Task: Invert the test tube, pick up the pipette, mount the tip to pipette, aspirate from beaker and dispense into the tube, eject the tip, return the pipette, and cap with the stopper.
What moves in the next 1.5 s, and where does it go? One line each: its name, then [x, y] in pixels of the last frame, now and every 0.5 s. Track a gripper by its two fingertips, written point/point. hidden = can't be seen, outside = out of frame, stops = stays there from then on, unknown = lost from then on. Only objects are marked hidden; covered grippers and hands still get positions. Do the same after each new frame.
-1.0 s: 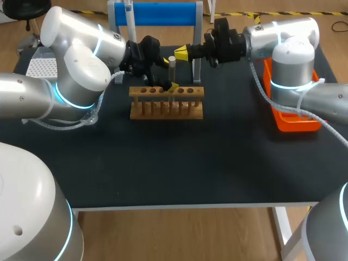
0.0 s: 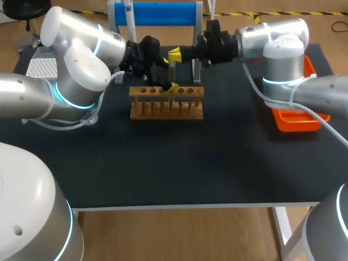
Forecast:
robot's right gripper: [166, 56]/[166, 56] [166, 58]/[166, 58] [166, 56]/[166, 56] [182, 55]/[181, 43]

